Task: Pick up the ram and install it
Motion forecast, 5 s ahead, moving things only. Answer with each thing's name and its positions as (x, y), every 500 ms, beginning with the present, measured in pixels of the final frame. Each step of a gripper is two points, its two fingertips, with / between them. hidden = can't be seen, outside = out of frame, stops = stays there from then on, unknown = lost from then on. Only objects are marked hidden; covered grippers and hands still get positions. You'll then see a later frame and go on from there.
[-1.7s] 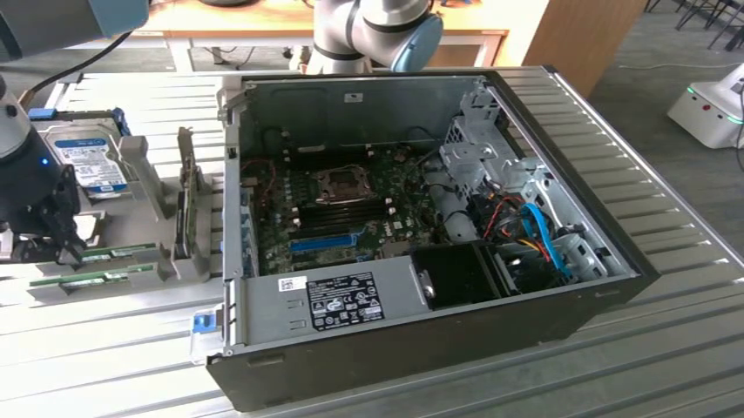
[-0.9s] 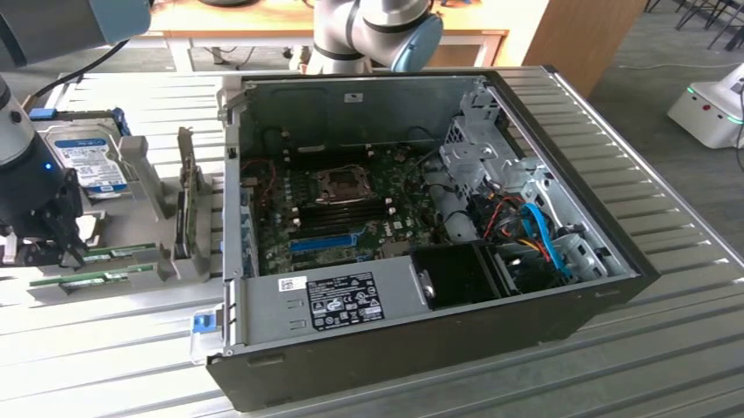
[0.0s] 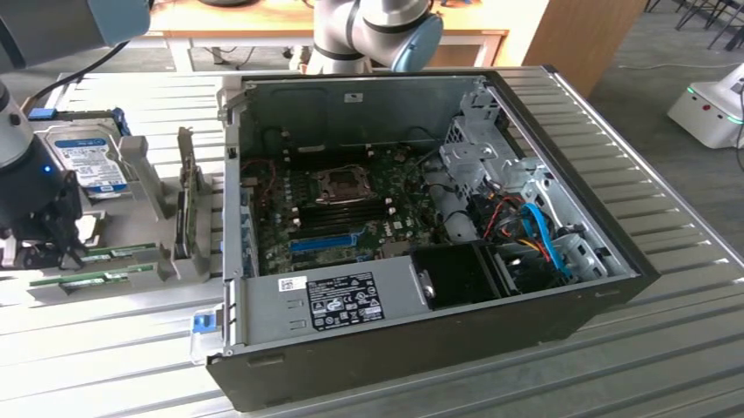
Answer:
black gripper: (67, 264)/(72, 253) (67, 265)/(71, 255) (67, 267)/(72, 256) (69, 269)/(73, 258) (71, 271)/(75, 261) (72, 273)/(77, 263) stops

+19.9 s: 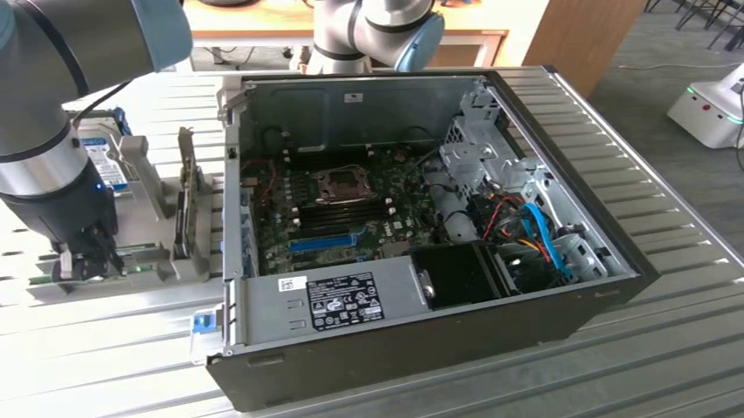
green RAM stick: (91, 275) (90, 274) (89, 272) (87, 270) (85, 267) (83, 265) (82, 264) (80, 262) (78, 260) (74, 255) (71, 251)
black gripper: (107, 273)/(110, 269) (106, 271)/(110, 268) (105, 269)/(109, 266) (103, 267)/(107, 263) (101, 264)/(105, 261) (99, 262)/(103, 258) (98, 260)/(101, 257) (97, 259)/(100, 255) (95, 256)/(99, 253) (91, 252)/(95, 248) (88, 247)/(92, 244)

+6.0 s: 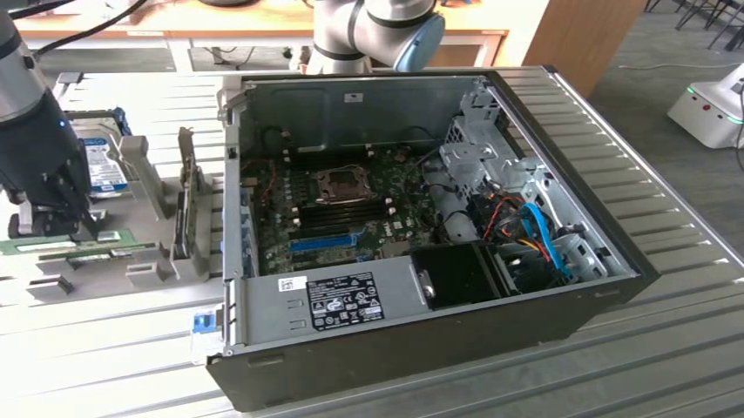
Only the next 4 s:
green RAM stick: (64, 243) (60, 238) (57, 233) (53, 227) (50, 223) (47, 218) (43, 213) (40, 208) (37, 204)
black gripper: (83, 239)/(86, 236) (79, 234)/(82, 231) (75, 229)/(79, 226) (72, 224)/(75, 220) (68, 219)/(72, 216) (65, 214)/(69, 211) (62, 210)/(65, 206) (59, 205)/(62, 201) (56, 201)/(59, 197)

